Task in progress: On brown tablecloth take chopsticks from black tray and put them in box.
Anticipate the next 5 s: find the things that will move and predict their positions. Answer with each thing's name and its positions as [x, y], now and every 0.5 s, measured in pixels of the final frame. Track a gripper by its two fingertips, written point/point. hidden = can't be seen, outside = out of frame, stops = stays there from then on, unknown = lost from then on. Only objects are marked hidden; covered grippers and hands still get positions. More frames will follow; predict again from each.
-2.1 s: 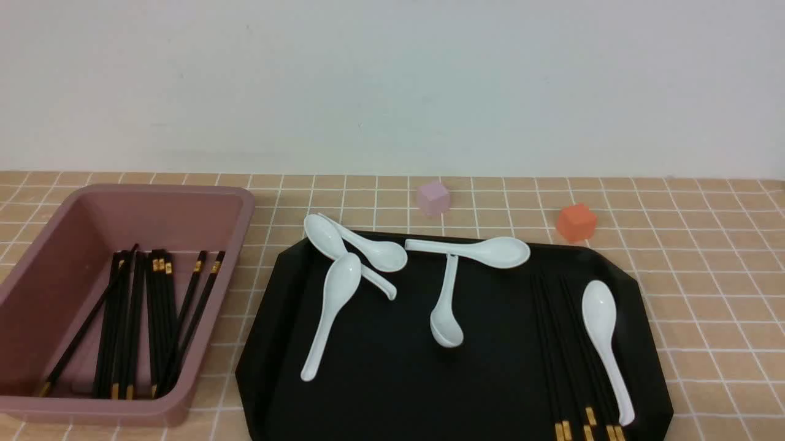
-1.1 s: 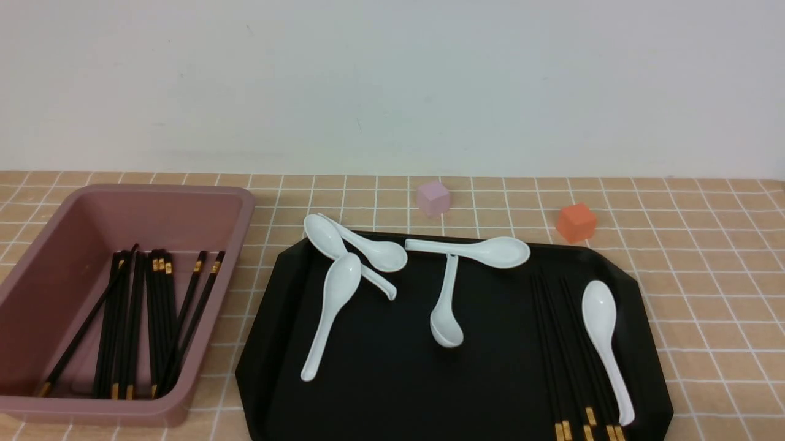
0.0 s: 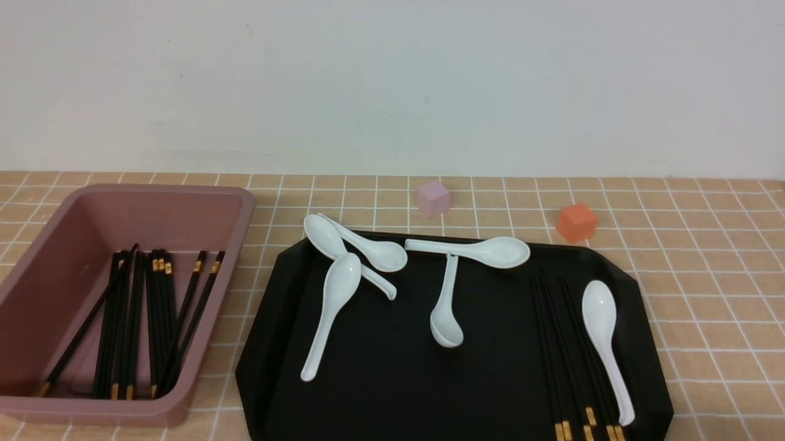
pair of black chopsticks with gold bands: [549, 356] [549, 356] [549, 356] [549, 356] [549, 356] [549, 356] [549, 356] [547, 355] [539, 323] [522, 246] [380, 275]
robot's right gripper: outside outside outside outside [541, 419]/[572, 416] [539, 430]/[570, 427] [538, 430]/[569, 428] [537, 432]/[567, 431] [542, 431]/[558, 431] [513, 325]/[530, 328] [187, 257]/[207, 258]

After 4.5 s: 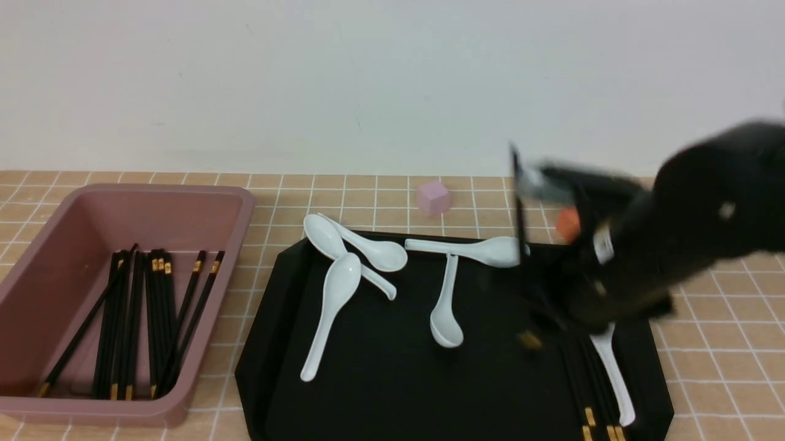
pair of black chopsticks with gold bands: [522, 246] [380, 275] [238, 305] [151, 323] stops
robot's right gripper: [513, 325]/[530, 328] [187, 257]/[207, 258] [140, 329]/[161, 329] [154, 329]/[188, 322] [383, 124]/[383, 124] [595, 261]/[596, 260] [578, 337]/[579, 336] [574, 391]/[576, 388] [677, 364]/[680, 361] outside outside

